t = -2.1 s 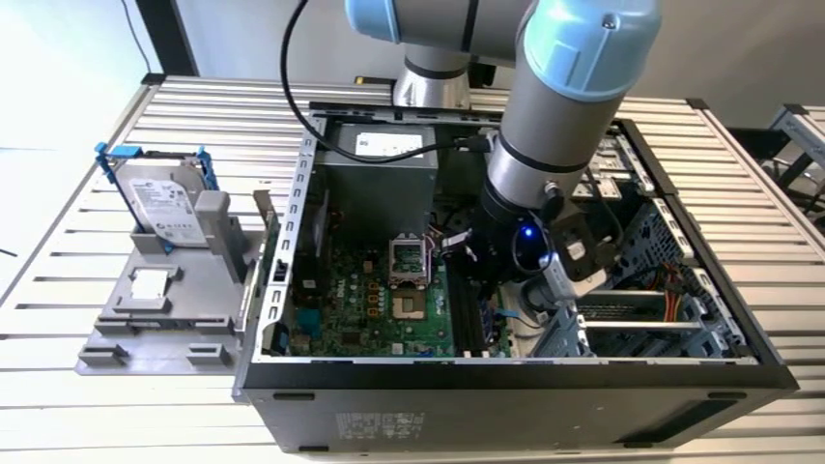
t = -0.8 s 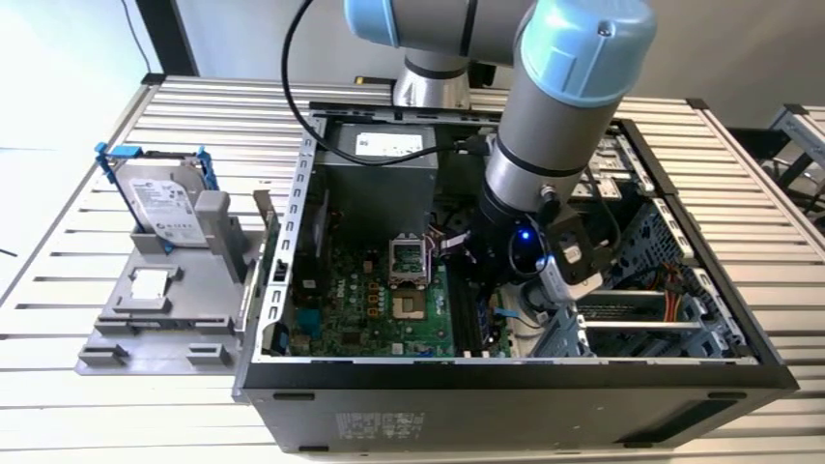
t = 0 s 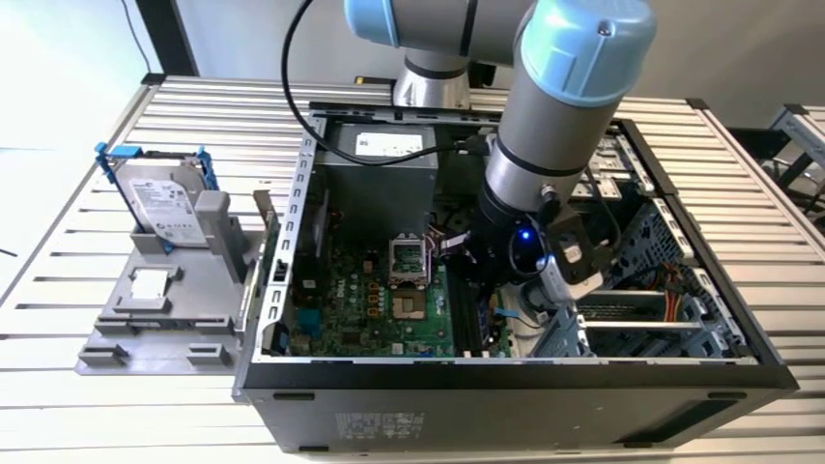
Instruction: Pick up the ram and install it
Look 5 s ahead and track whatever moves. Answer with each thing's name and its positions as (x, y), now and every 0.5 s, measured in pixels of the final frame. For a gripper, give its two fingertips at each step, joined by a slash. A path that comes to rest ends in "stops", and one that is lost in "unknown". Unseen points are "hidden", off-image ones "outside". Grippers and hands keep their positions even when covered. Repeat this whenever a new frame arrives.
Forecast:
gripper: (480, 295)/(480, 295) (480, 296)/(480, 296) (480, 296)/(480, 296) (480, 296)/(480, 296) (480, 297)/(480, 297) (479, 298)/(479, 298) (516, 293)/(447, 291) (517, 292)/(447, 290) (522, 283)/(449, 280) (524, 278)/(451, 275) (485, 283)/(485, 283)

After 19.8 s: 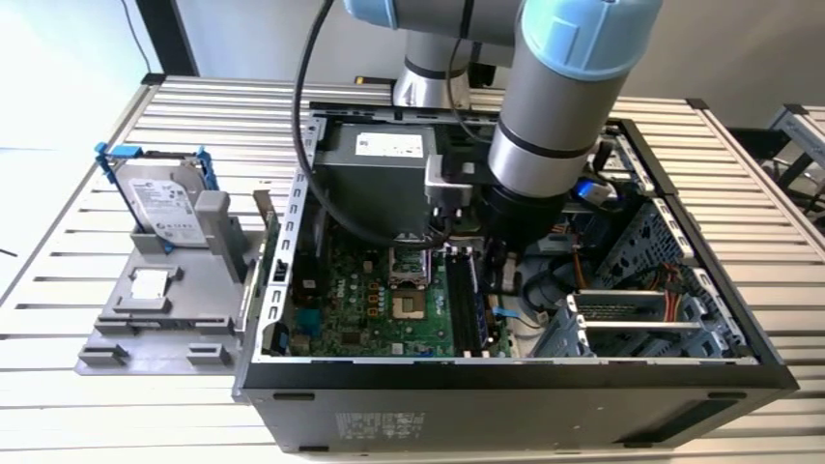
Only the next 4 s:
gripper: (485, 289)/(485, 289) (484, 290)/(484, 290) (481, 291)/(481, 291) (479, 295)/(479, 295) (479, 296)/(479, 296) (482, 286)/(482, 286) (486, 275)/(486, 275) (491, 264)/(491, 264) (490, 263)/(490, 263)

